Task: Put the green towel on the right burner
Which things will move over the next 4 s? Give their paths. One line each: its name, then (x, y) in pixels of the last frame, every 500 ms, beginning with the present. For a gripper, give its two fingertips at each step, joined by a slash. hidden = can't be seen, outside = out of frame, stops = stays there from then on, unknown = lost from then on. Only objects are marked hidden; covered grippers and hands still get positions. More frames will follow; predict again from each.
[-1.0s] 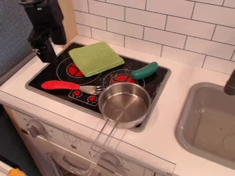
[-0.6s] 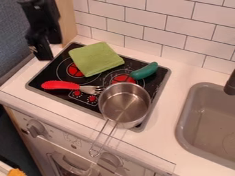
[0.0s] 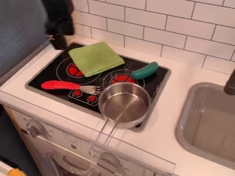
green towel: (95, 59) (95, 59) (95, 59) (95, 59) (98, 60) (106, 62) (119, 65) (134, 69) (143, 71)
green toy cucumber: (145, 71) (145, 71) (145, 71) (145, 71) (145, 71) (145, 71) (153, 78) (163, 87) (169, 92)
black robot gripper: (61, 48)/(69, 34) (81, 51)/(88, 37) (87, 61)/(94, 47) (88, 64)/(94, 51) (91, 66)/(97, 53) (98, 68)/(105, 55) (111, 72)/(119, 59) (125, 76)/(134, 63) (133, 79)/(144, 66)

